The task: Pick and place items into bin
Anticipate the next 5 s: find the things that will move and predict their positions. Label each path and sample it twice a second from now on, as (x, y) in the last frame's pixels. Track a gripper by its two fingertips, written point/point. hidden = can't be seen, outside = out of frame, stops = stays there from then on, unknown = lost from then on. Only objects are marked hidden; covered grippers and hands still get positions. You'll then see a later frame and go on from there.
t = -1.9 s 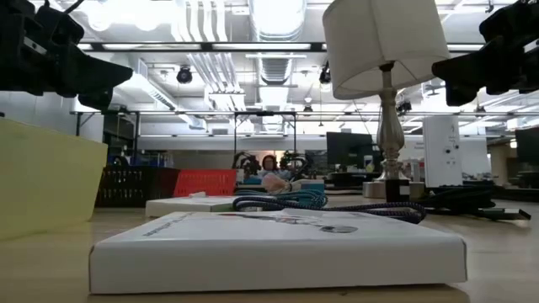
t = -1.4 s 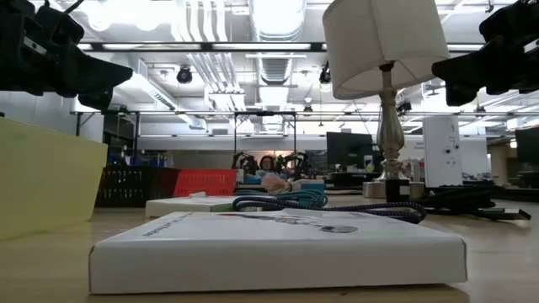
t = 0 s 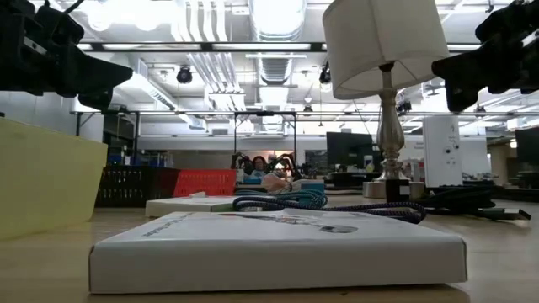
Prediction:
small black box: (398, 191) (398, 191) (398, 191) (398, 191) (398, 191) (398, 191) (394, 189) (389, 185) (341, 129) (281, 59) (252, 48)
robot's left gripper: (127, 79)/(127, 79) (129, 51)/(129, 51) (140, 12)/outside outside outside (143, 2)/outside (143, 4)/outside (144, 5)/outside (149, 17)/outside (182, 40)/(175, 16) (230, 41)/(226, 19)
robot's right gripper: (430, 67)/(430, 67) (425, 37)/(425, 37) (411, 38)/(408, 50) (398, 97)/(397, 112) (410, 159)/(409, 163) (400, 177)/(402, 177) (394, 197)/(397, 194) (389, 197)/(391, 196) (312, 107)/(316, 114) (268, 40)/(271, 54) (242, 50)/(246, 65)

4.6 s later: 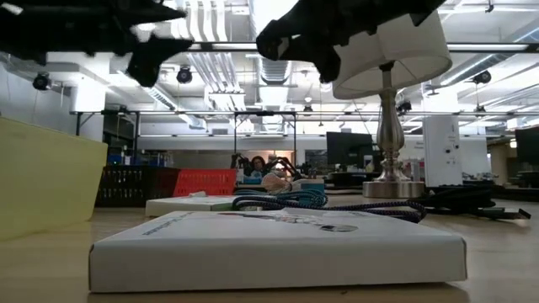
small black box: (269, 45) (248, 49) (245, 48) (244, 47) (243, 46) (243, 46) (243, 46) (244, 48) (236, 73) (211, 117) hidden
robot's left gripper: (193, 34)/(186, 10) (235, 46)/(230, 24) (240, 44)/(233, 20) (240, 47)/(235, 24) (241, 45)/(236, 23) (241, 46)/(237, 24) (247, 48)/(243, 27) (247, 45)/(244, 30) (244, 58)/(243, 46) (205, 114)/(209, 110) (193, 145)/(199, 143)
robot's right gripper: (263, 40)/(266, 54) (239, 48)/(242, 63) (240, 42)/(243, 57) (241, 42)/(243, 57) (236, 38)/(239, 53) (234, 36)/(237, 51) (235, 36)/(238, 51) (235, 37)/(239, 55) (248, 53)/(253, 74) (257, 67)/(262, 86) (259, 71)/(264, 89)

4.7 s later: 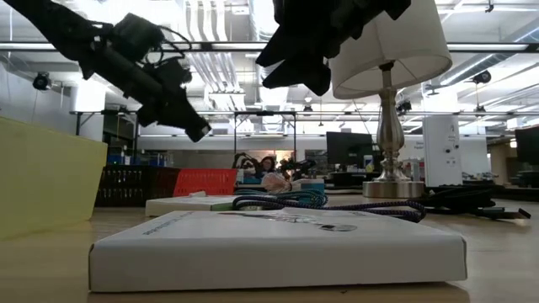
small teal box: (312, 189) (312, 189) (312, 189) (312, 189) (312, 189) (313, 188) (314, 188) (308, 179) (274, 144) (232, 123) (221, 137)
robot's left gripper: (196, 125)/(201, 122) (190, 151)/(202, 147) (190, 122)/(204, 110) (184, 92)/(196, 77) (186, 100)/(198, 86) (186, 102)/(198, 88) (187, 103)/(199, 88) (187, 103)/(199, 88) (187, 103)/(199, 88) (187, 102)/(199, 87) (185, 93)/(196, 76)
robot's right gripper: (258, 69)/(263, 87) (264, 80)/(269, 96) (313, 133)/(328, 137) (310, 163)/(337, 171) (305, 192)/(332, 194) (306, 199)/(325, 200) (308, 197)/(317, 197) (305, 190)/(313, 190) (263, 138)/(271, 142) (224, 127)/(232, 130) (212, 142)/(221, 144)

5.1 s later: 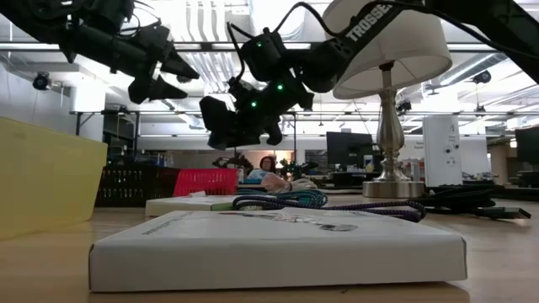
blue braided cable: (283, 199) (283, 199) (283, 199) (283, 199) (258, 135) (234, 70) (222, 23) (222, 23) (221, 22) (174, 24) hidden
robot's left gripper: (185, 90)/(195, 73) (184, 87)/(194, 70) (183, 91)/(192, 74) (183, 91)/(192, 74) (183, 91)/(192, 74) (189, 53)/(182, 22) (190, 12)/outside (216, 17)/outside (217, 5)/outside outside outside
robot's right gripper: (213, 143)/(223, 146) (203, 137)/(222, 144) (253, 160)/(262, 168) (285, 195)/(292, 201) (294, 206)/(295, 206) (228, 93)/(229, 94) (221, 31)/(221, 31) (222, 32)/(222, 33) (222, 33)/(222, 33) (232, 47)/(234, 63) (240, 60)/(242, 76)

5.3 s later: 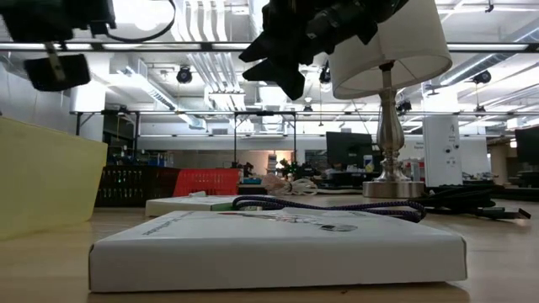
coiled black cable: (463, 202) (463, 202) (463, 202) (464, 201) (466, 200) (468, 198) (466, 195) (423, 198) (411, 199) stops
robot's right gripper: (240, 61)/(242, 75) (240, 62)/(242, 76) (301, 115)/(303, 128) (408, 151)/(402, 161) (435, 192)/(428, 202) (452, 208)/(446, 214) (463, 222)/(461, 222) (426, 193)/(426, 193) (355, 125)/(355, 125) (384, 161)/(378, 166) (392, 182)/(382, 186)

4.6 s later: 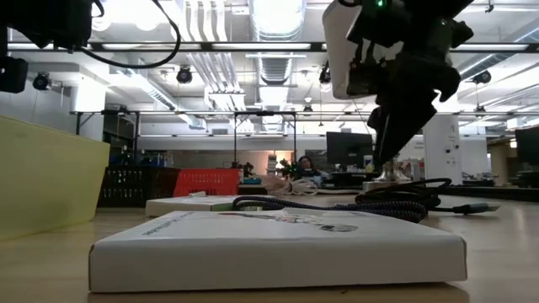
coiled black cable: (408, 199) (408, 199) (411, 199) (330, 140) (267, 59) (252, 35) (252, 33) (245, 30) (207, 39) (128, 61) (35, 72)
robot's left gripper: outside outside outside (58, 20)/outside (191, 39)/(187, 15) (219, 37)/(220, 17) (240, 29)/(242, 7) (241, 17)/(241, 16) (213, 24)/(213, 24) (69, 30)/(69, 30) outside
robot's right gripper: (384, 165)/(378, 169) (394, 187)/(384, 192) (399, 212)/(395, 214) (325, 148)/(325, 149) (265, 54)/(265, 54) (261, 35)/(261, 36) (260, 35)/(261, 35) (258, 34)/(259, 35) (252, 34)/(261, 47) (255, 40)/(266, 57) (258, 45)/(269, 62)

